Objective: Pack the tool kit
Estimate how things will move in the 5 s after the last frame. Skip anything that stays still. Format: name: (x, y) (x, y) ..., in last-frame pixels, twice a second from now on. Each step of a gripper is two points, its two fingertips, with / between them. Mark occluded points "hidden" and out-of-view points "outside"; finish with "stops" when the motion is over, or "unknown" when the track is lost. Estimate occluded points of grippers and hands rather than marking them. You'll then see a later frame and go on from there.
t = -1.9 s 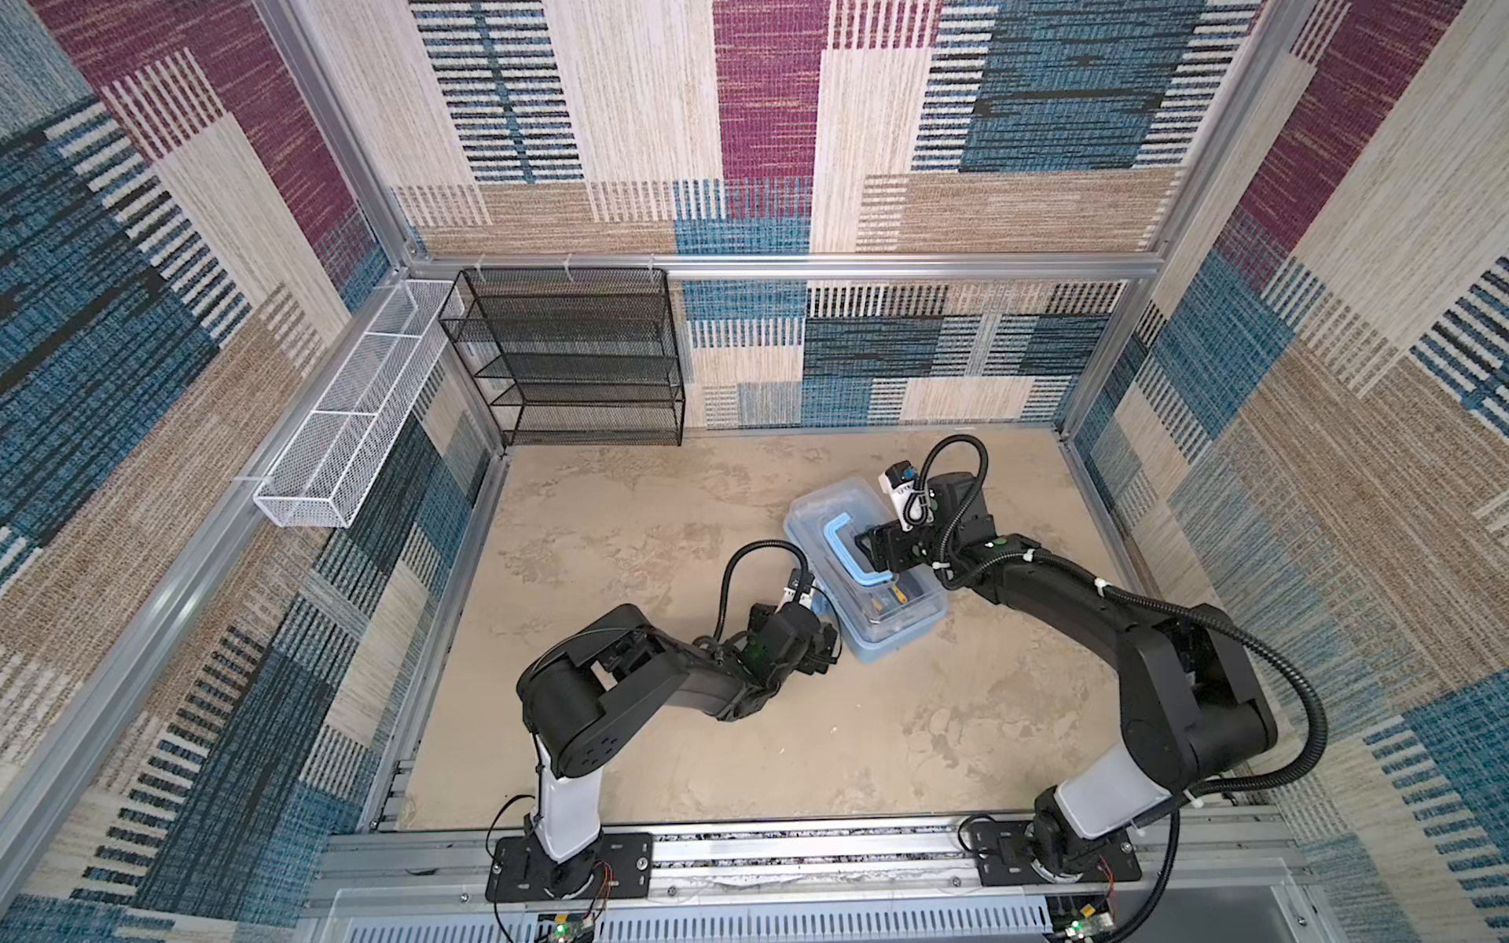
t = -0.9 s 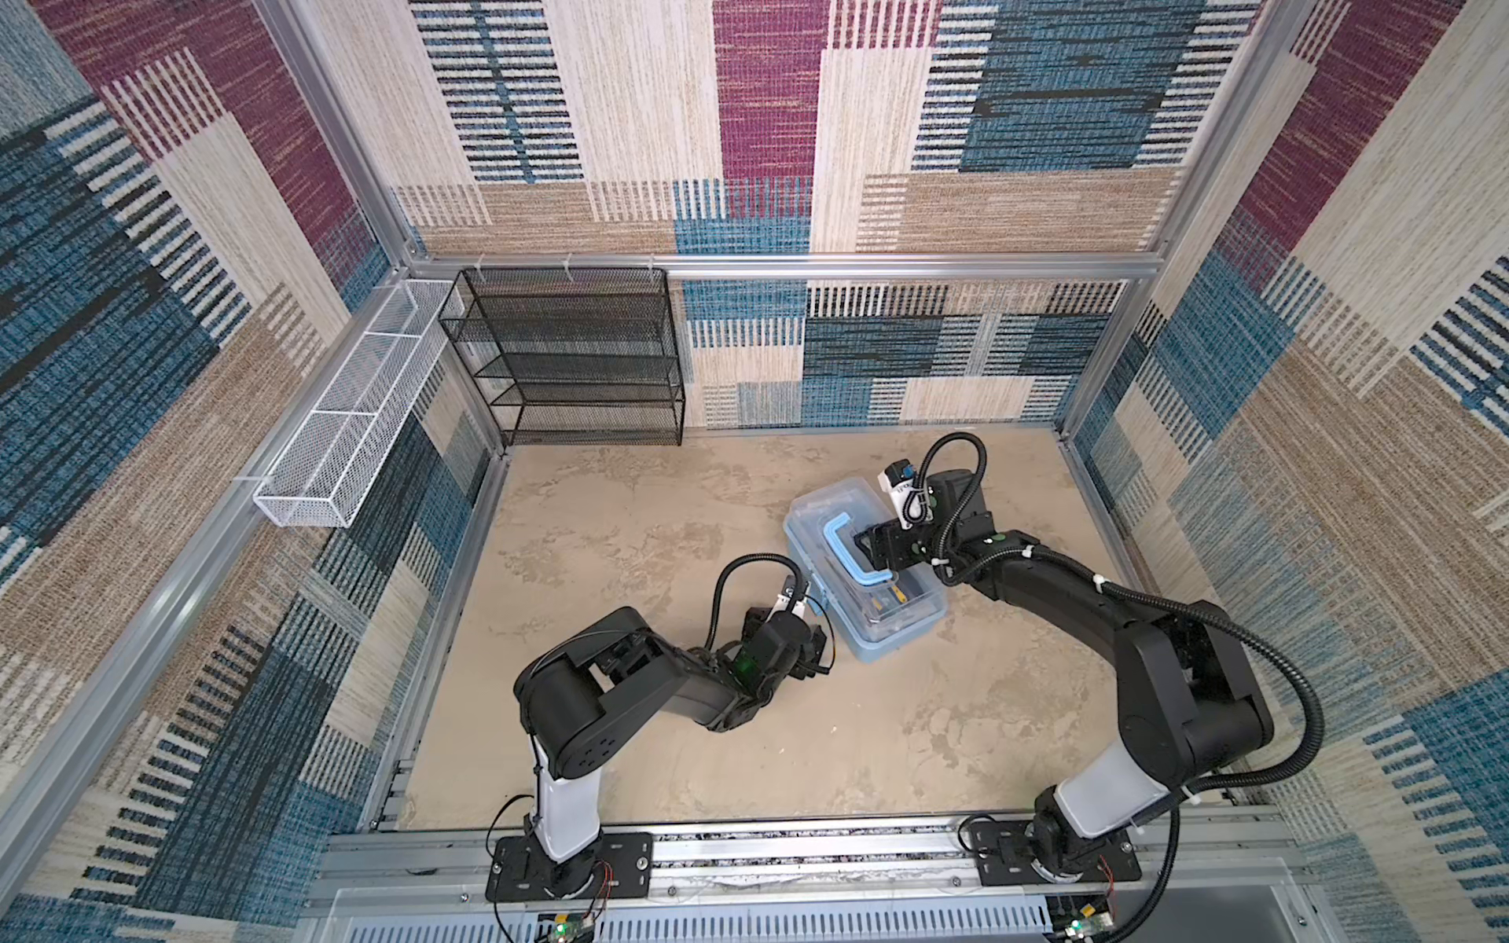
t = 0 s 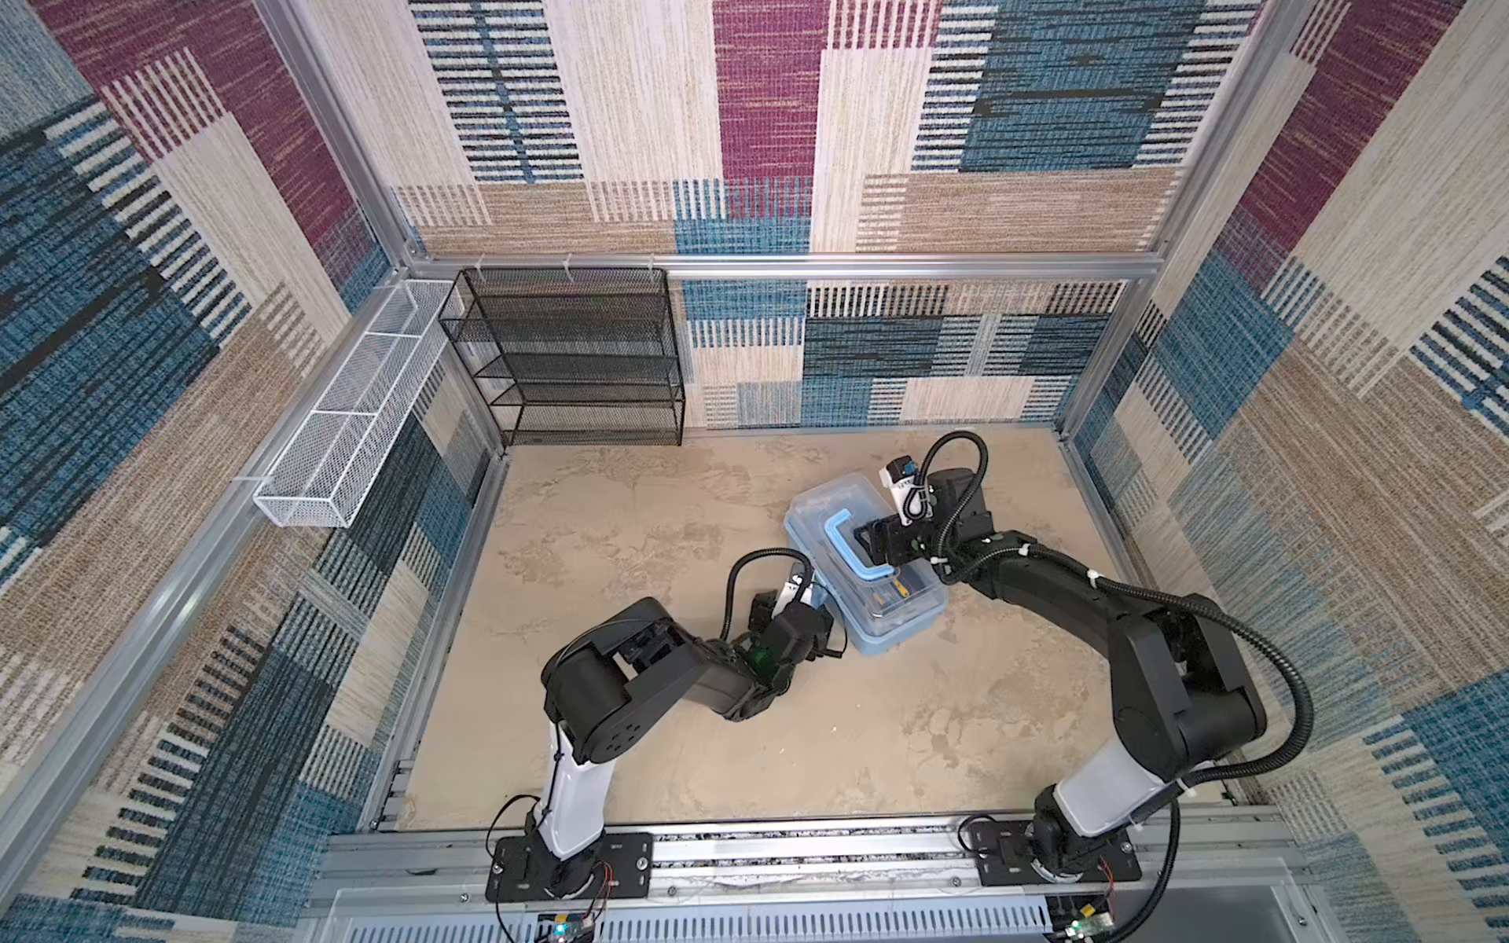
robot's right gripper: (857, 541)/(894, 528) (857, 541)/(894, 528) (857, 537)/(895, 524) (857, 537)/(896, 524) (857, 537)/(896, 524) (864, 539)/(905, 527) (865, 527)/(906, 516) (873, 509)/(903, 502) (839, 519)/(848, 516) (813, 533)/(819, 530) (802, 551)/(813, 546)

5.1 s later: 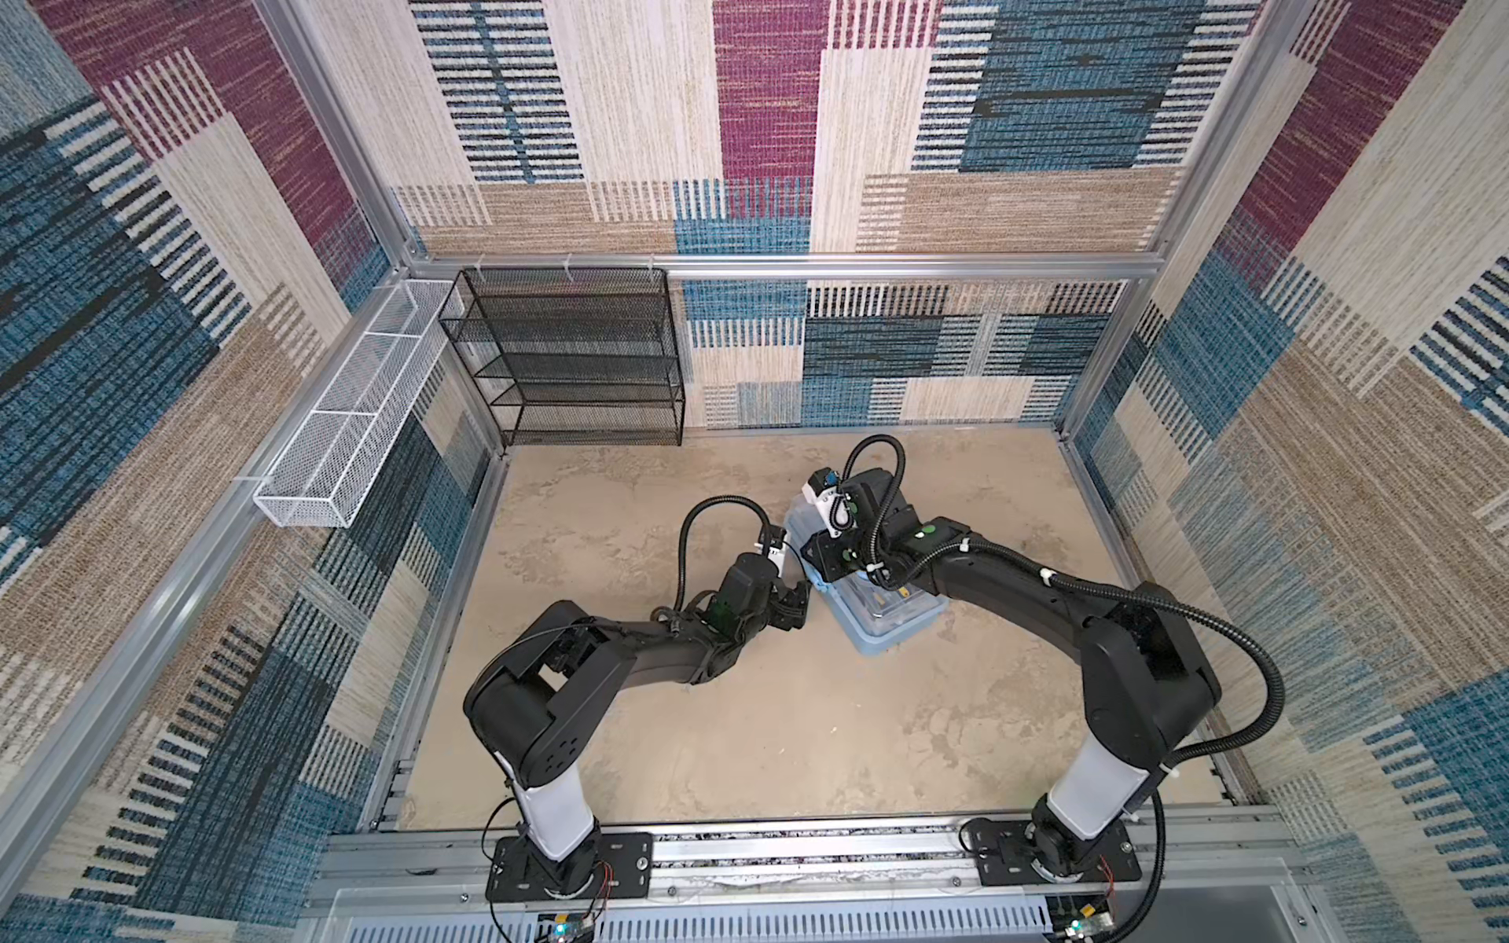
robot's right gripper: (802, 552)/(812, 548) (799, 554)/(809, 550) (809, 557)/(811, 556) (807, 553)/(808, 553) (806, 560)/(807, 560) (810, 557)/(811, 556) (816, 552)/(816, 552) (815, 554)/(815, 554) (817, 555)/(817, 554) (831, 567)/(832, 567) (833, 543)/(834, 542)

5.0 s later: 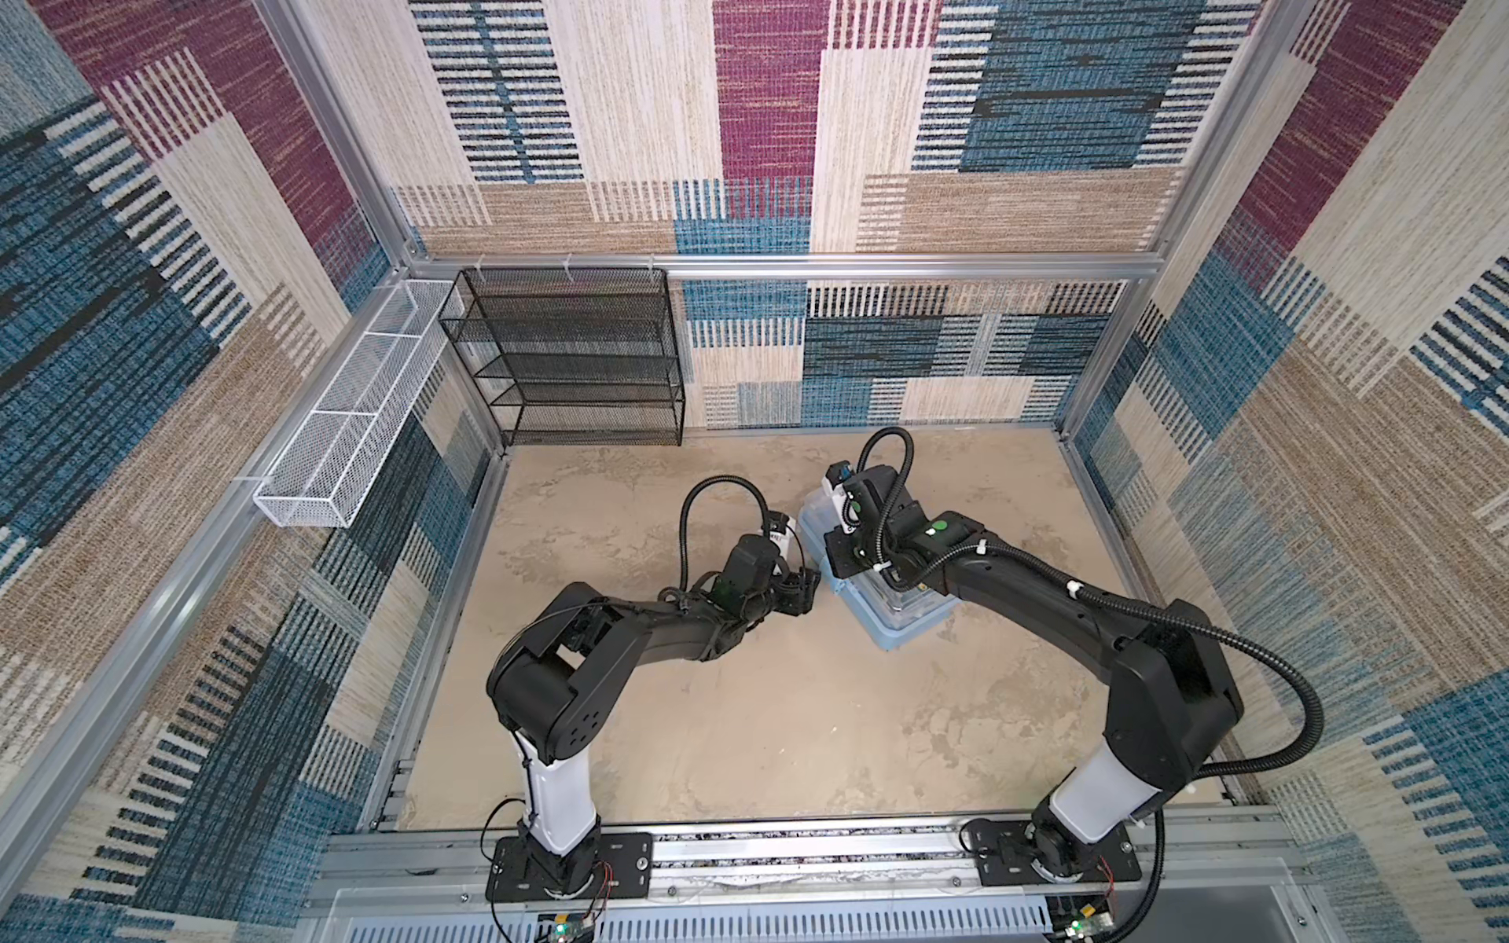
robot's right gripper: (833, 543)/(834, 542) (841, 537)/(842, 536) (832, 560)/(833, 559) (837, 565)/(837, 564) (846, 539)/(846, 539) (866, 532)/(871, 531) (859, 542)/(866, 540) stops

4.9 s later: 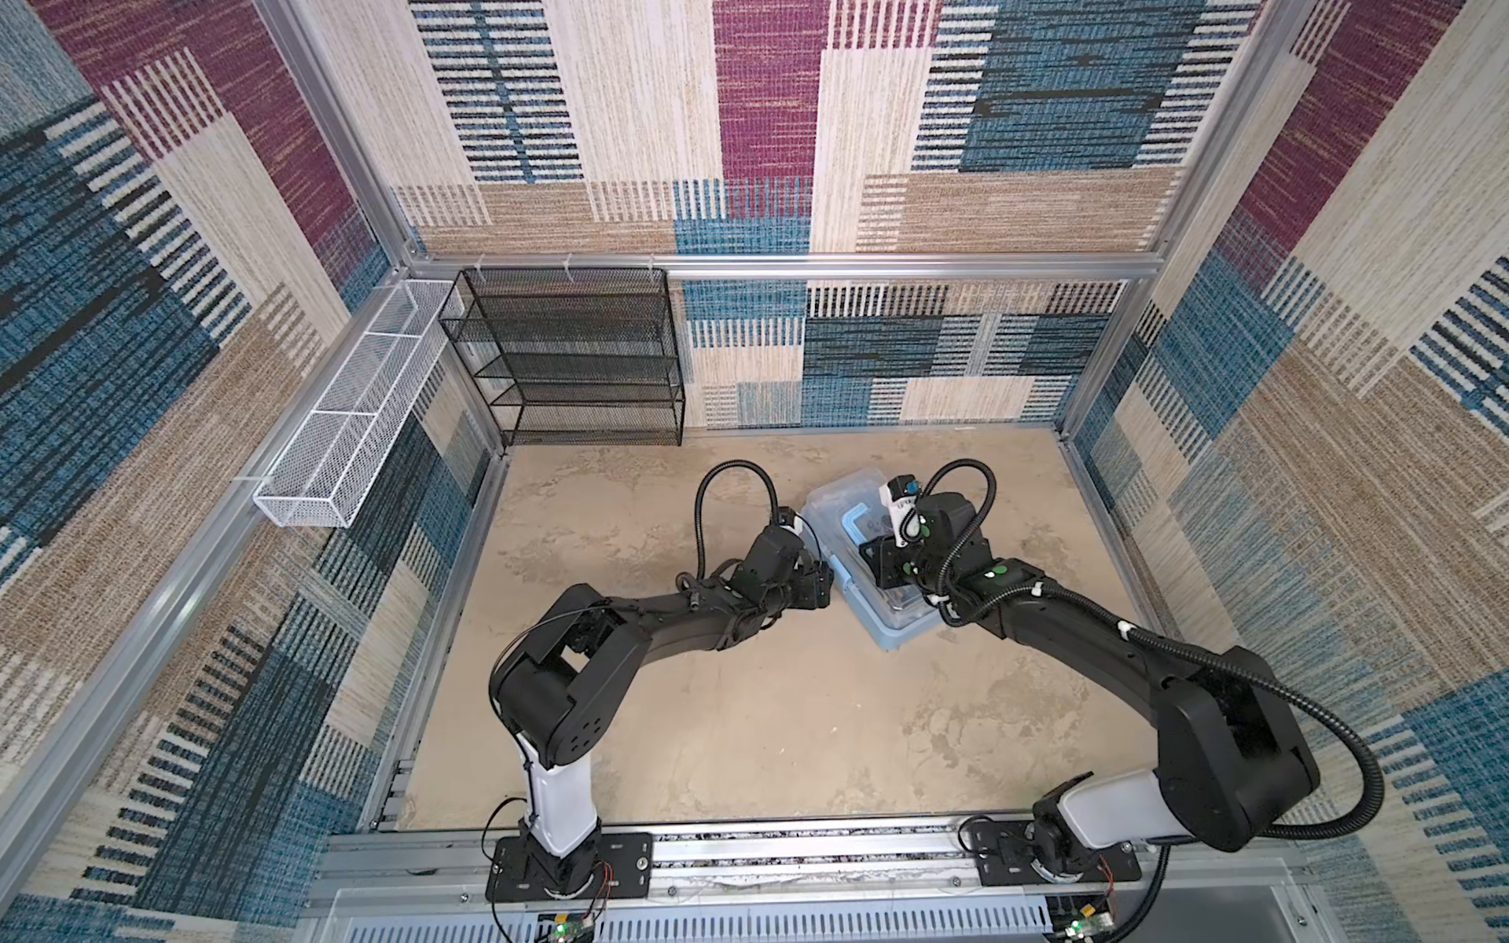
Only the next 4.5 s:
robot's left gripper: (793, 573)/(832, 574) (768, 567)/(818, 569) (733, 558)/(791, 564) (695, 548)/(755, 558) (653, 546)/(714, 553) (602, 545)/(661, 550) (610, 532)/(657, 542) (560, 562)/(621, 560) stops
robot's right gripper: (859, 550)/(870, 548) (854, 523)/(890, 517) (974, 540)/(1043, 537) (992, 561)/(1058, 565) (987, 555)/(1050, 558) (973, 546)/(1032, 546) stops

